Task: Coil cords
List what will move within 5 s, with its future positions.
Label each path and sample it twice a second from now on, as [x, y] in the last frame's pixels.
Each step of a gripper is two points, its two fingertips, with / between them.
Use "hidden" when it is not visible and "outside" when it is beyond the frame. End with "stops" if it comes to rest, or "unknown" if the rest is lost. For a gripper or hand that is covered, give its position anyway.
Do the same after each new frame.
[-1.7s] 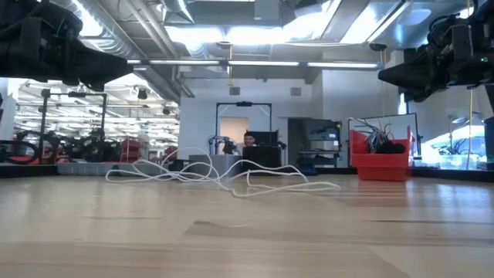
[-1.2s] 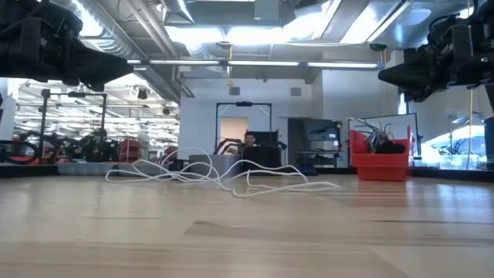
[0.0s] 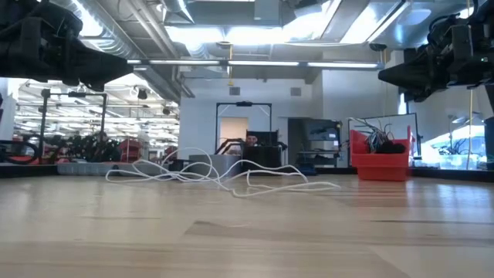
robot's left gripper: [133, 69]/[127, 64] [133, 69]/[127, 65] [133, 69]/[127, 65] [133, 69]/[127, 65] [133, 69]/[127, 65] [133, 68]/[127, 66] [133, 68]/[127, 63] [133, 66]/[128, 63] [151, 82]/[150, 83] [169, 126]/[167, 130] [160, 147]/[154, 157]

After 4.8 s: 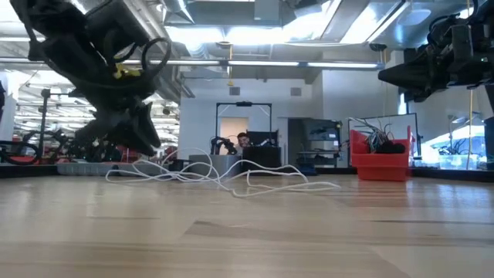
black spool: [176, 166] [176, 166] [177, 162] [193, 120] [202, 89] [210, 57] [216, 33] [218, 20] [220, 7] [218, 5] [215, 5]
white cord: [220, 175] [220, 175] [220, 175] [218, 173] [218, 171] [218, 170] [218, 169] [217, 167] stops
robot's left gripper: [159, 144]/[154, 153] [165, 153]/[159, 165] [168, 156]/[166, 161] [187, 126]/[187, 126] [198, 83]/[198, 83] [205, 72]/[205, 72] [215, 55]/[215, 55] [223, 30]/[223, 30] [221, 25]/[221, 25] [215, 26]/[215, 26] [216, 26]/[216, 26]
robot's right gripper: [378, 69]/[377, 70] [378, 69]/[377, 70] [378, 69]/[377, 70] [378, 68]/[377, 70] [378, 68]/[377, 69] [378, 68]/[377, 69] [380, 36]/[379, 39] [374, 15]/[372, 18] outside outside outside

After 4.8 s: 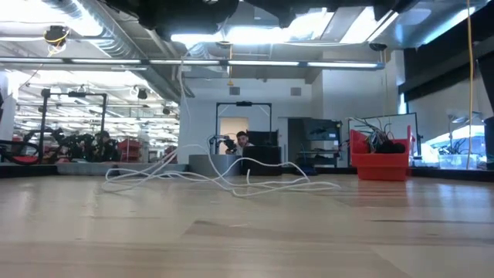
black spool: [215, 5] [215, 5] [215, 4] [223, 4] [233, 3] [243, 2] [248, 0] [245, 0] [243, 0] [243, 29] [241, 30]
white cord: [214, 166] [214, 166] [213, 166] [216, 166] [221, 167] [224, 166] [225, 165] [226, 166] [226, 166] [231, 162] [234, 161]
robot's left gripper: [215, 26]/[215, 26] [215, 27]/[215, 27] [216, 25]/[216, 25] [216, 25]/[216, 25] [215, 29]/[215, 28] [215, 37]/[216, 28] [232, 43]/[234, 35] [236, 56]/[237, 49] [214, 56]/[214, 56] outside outside
robot's right gripper: outside outside outside outside outside outside outside outside outside [260, 27]/[260, 27] [248, 22]/[248, 22]

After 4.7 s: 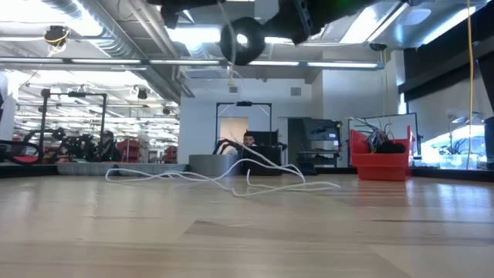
black spool: [242, 41] [239, 23] [239, 5] hidden hidden hidden [250, 8] [242, 26] hidden hidden hidden
robot's left gripper: outside [252, 3]/[252, 2] [255, 34]/[255, 33] [255, 35]/[255, 35] [253, 42]/[253, 42] [248, 51]/[248, 51] [204, 25]/[204, 24] outside [249, 28]/[249, 28] [253, 42]/[253, 42] [252, 46]/[252, 46]
robot's right gripper: [254, 26]/[255, 26] [247, 11]/[247, 11] outside outside outside outside outside [256, 24]/[256, 24] [247, 7]/[247, 7] outside outside

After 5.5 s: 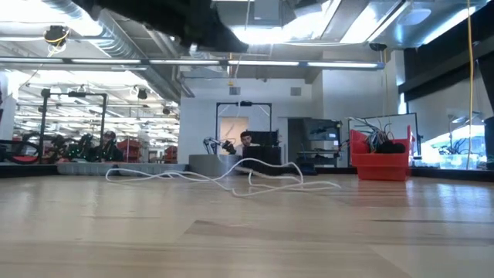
black spool: hidden [266, 0] [254, 68] [225, 51] [230, 1] hidden hidden hidden [251, 26] [237, 68] [222, 23]
robot's left gripper: [243, 68]/[243, 68] [206, 55]/[206, 55] [214, 16]/[214, 16] [238, 41]/[238, 41] [240, 53]/[240, 53] [239, 54]/[239, 54] [238, 58]/[238, 58] [222, 69]/[222, 69] [208, 39]/[208, 39] [222, 22]/[222, 22] [231, 27]/[231, 27]
robot's right gripper: outside outside [260, 48]/[260, 48] [236, 30]/[236, 30] outside outside outside outside [259, 19]/[259, 19] [243, 45]/[243, 45] [231, 1]/[231, 1]

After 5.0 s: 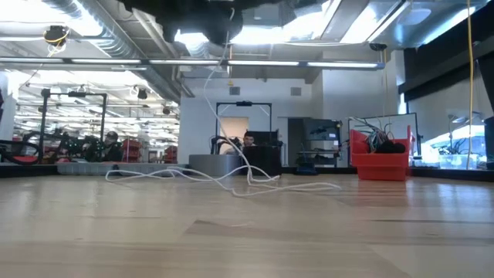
black spool: [222, 23] hidden hidden hidden hidden hidden hidden [242, 55] hidden hidden hidden
white cord: [228, 160] [230, 160] [232, 160] [231, 160] [229, 161] [228, 161] [231, 161] [232, 162] [227, 164] [223, 166] [220, 167]
robot's left gripper: [231, 27]/[231, 27] [231, 23]/[231, 23] [231, 21]/[232, 21] [231, 24]/[231, 24] [226, 39]/[226, 39] [214, 64]/[214, 64] [224, 30]/[225, 30] [243, 24]/[243, 24] [247, 45]/[247, 45] [247, 47]/[247, 47] [245, 52]/[245, 52]
robot's right gripper: [231, 1]/[231, 1] outside outside outside outside outside [275, 40]/[275, 40] [244, 27]/[245, 27] outside outside outside

